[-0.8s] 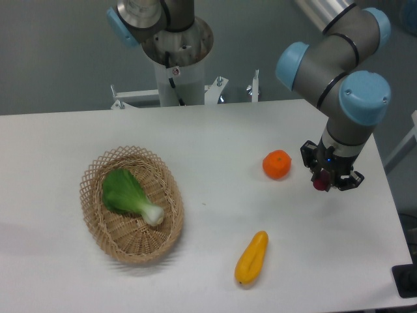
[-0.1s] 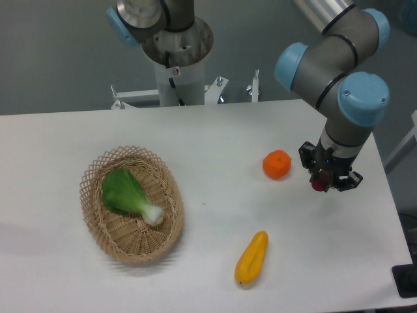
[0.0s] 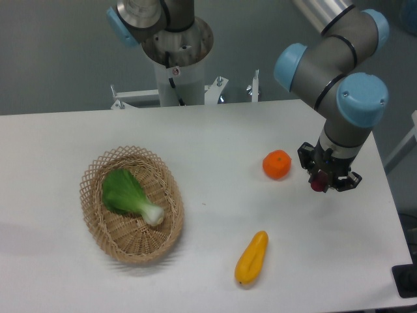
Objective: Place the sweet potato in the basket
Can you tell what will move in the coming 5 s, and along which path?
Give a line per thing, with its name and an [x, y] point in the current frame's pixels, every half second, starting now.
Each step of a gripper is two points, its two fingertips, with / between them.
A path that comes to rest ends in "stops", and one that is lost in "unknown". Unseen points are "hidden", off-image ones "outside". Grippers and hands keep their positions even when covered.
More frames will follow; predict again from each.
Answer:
purple sweet potato: [324, 177] [306, 179] [262, 194] [222, 203] [187, 195] [165, 187] [153, 183] stops
gripper: [321, 185]/[319, 184] [303, 187]/[301, 186] [257, 202]/[255, 201] [219, 212]/[217, 211] [179, 205]/[177, 204] [154, 194]/[152, 192] [144, 192]/[139, 187] [154, 205]/[131, 182] [157, 208]/[132, 183] [185, 213]/[156, 190] [244, 206]/[213, 185]

